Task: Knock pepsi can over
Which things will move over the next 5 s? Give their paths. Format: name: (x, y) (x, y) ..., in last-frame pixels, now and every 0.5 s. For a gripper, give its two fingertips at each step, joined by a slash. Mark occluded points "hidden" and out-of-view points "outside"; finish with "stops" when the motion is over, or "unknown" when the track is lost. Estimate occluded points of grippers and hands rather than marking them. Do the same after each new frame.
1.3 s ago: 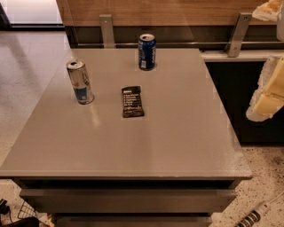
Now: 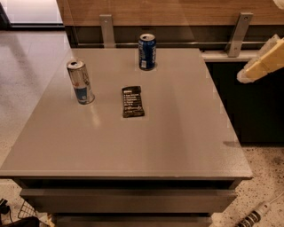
robot gripper: (240, 78)/(275, 2) (218, 56)/(248, 0) (201, 48)/(231, 0) (194, 47)/(227, 6) (186, 47)/(222, 11) (178, 46)/(215, 17) (168, 47)/(202, 23) (156, 51)/(186, 29) (147, 53)/(174, 32) (138, 57)/(160, 41) (138, 54)/(147, 45)

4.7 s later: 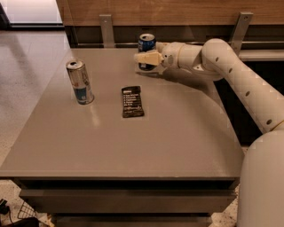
blue pepsi can: (147, 52) (146, 52) (145, 52) (145, 51) (152, 44) (154, 42) (154, 48) (154, 53) (151, 59) (150, 62) (150, 63)
robot gripper: (135, 58)/(155, 43) (138, 54)/(147, 45) (137, 54)/(145, 46) (137, 53)/(145, 44) (142, 47)/(149, 38) (145, 46)/(151, 37) (146, 52)/(152, 43) (146, 58)/(152, 48) (143, 65)/(150, 55) (143, 68)/(150, 57) (142, 69)/(150, 58)

